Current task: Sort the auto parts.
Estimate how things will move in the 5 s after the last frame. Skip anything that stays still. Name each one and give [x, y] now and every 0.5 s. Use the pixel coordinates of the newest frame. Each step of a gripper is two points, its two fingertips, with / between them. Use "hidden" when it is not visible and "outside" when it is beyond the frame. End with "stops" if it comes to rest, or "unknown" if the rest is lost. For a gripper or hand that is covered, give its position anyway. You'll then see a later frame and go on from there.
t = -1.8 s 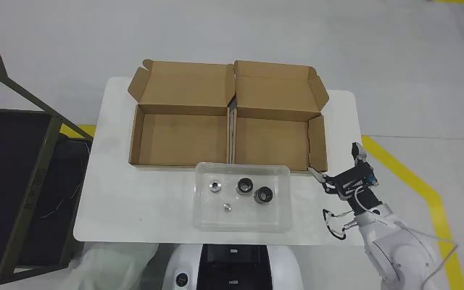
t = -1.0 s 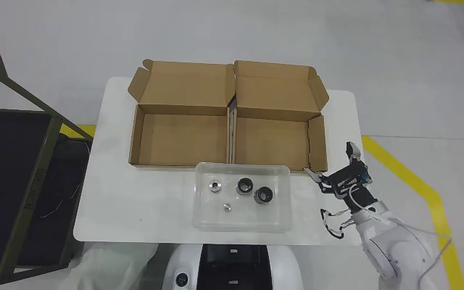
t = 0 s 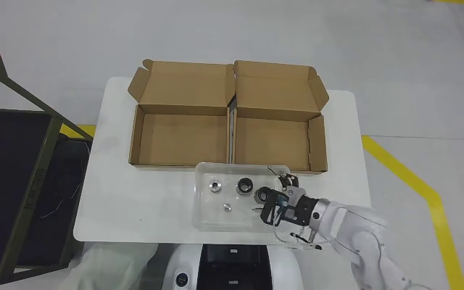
dark ribbed metal cylinder: [263, 195] [263, 195] [263, 195] [263, 195] [264, 195] [264, 194] [262, 178] [260, 162] [257, 146] [262, 154] [267, 161]
robot's right gripper: [253, 212]/[272, 164] [255, 218]/[265, 172] [259, 215]/[269, 172] [259, 214]/[267, 176] [260, 204]/[264, 184] [260, 202]/[264, 185] [258, 196]/[262, 178] [255, 172]/[263, 152] [251, 157]/[261, 136] [255, 157]/[267, 134] [260, 176]/[273, 147]

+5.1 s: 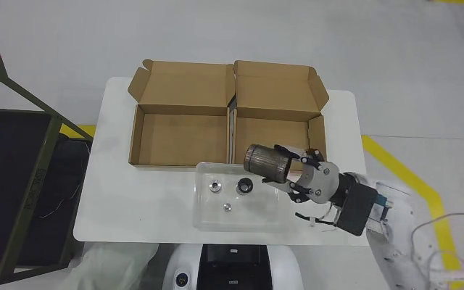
dark ribbed metal cylinder: [268, 162] [273, 159] [278, 156] [267, 141] [259, 131] [256, 134] [253, 138] stops
robot's right gripper: [264, 179]/[276, 148] [280, 179]/[291, 146] [278, 174]/[289, 143] [263, 152]/[272, 128] [253, 136]/[264, 120] [250, 138]/[261, 124] [247, 141]/[257, 128] [246, 142]/[255, 130] [244, 144]/[254, 130] [240, 146]/[257, 123] [234, 153]/[249, 125]

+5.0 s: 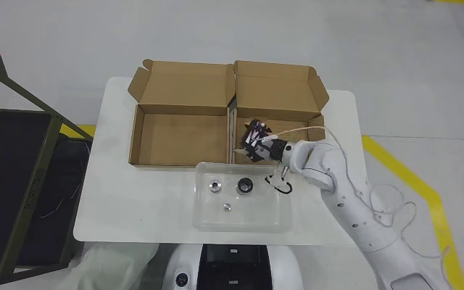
dark ribbed metal cylinder: [244, 186] [244, 186] [244, 186] [244, 186] [244, 186] [244, 186] [241, 186] [237, 182] [229, 174] [240, 164] [266, 152]
robot's right gripper: [234, 153]/[249, 125] [231, 189]/[241, 154] [237, 209]/[244, 172] [238, 206]/[246, 171] [240, 206]/[249, 170] [239, 201]/[246, 172] [236, 195]/[239, 179] [232, 190]/[237, 172] [224, 185]/[230, 163] [222, 172]/[230, 148] [257, 157]/[268, 132]

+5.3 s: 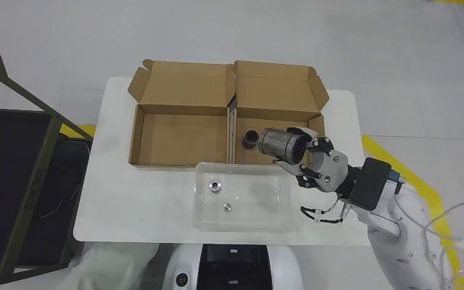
dark ribbed metal cylinder: [282, 144] [290, 149] [277, 142] [272, 129] [273, 125] [273, 130] [272, 137] [270, 140] stops
robot's right gripper: [275, 158]/[288, 132] [284, 163]/[297, 136] [271, 157]/[282, 133] [262, 137]/[273, 119] [265, 130]/[276, 117] [267, 136]/[278, 124] [265, 140]/[274, 130] [263, 143]/[272, 132] [258, 148]/[275, 127] [251, 149]/[272, 117] [234, 185]/[247, 139]

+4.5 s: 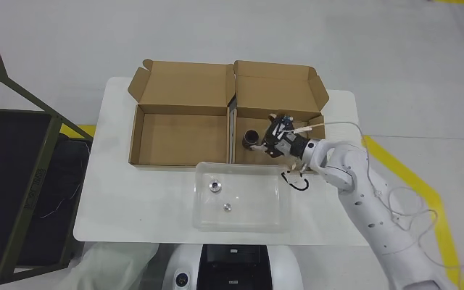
small metal part with pale end: [227, 207] [227, 207] [227, 207] [227, 207] [227, 207] [227, 207] [226, 207] [222, 203] [217, 188] [220, 160] [230, 141]
robot's right gripper: [251, 149]/[272, 117] [234, 185]/[247, 139] [226, 211]/[232, 164] [228, 219]/[229, 174] [230, 221]/[230, 180] [230, 224]/[229, 187] [224, 212]/[224, 201] [219, 206]/[219, 204] [211, 192]/[211, 189] [215, 161]/[216, 158] [226, 140]/[228, 137]

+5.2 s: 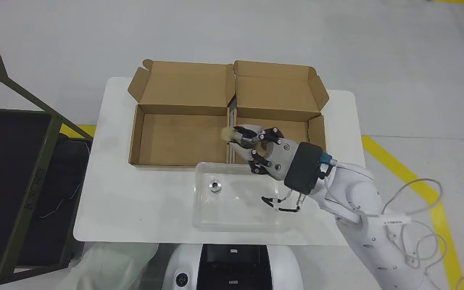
small metal part with pale end: [234, 135] [236, 134] [235, 134] [226, 133] [210, 128] [200, 131] [191, 136] [187, 141] stops
robot's right gripper: [231, 137]/[233, 134] [233, 135]/[235, 132] [233, 135]/[235, 132] [222, 131]/[223, 128] [204, 126]/[206, 124] [190, 129]/[191, 127] [182, 138]/[183, 136] [184, 141]/[185, 139] [186, 144]/[187, 142] [181, 151]/[190, 133] [165, 141]/[175, 118]

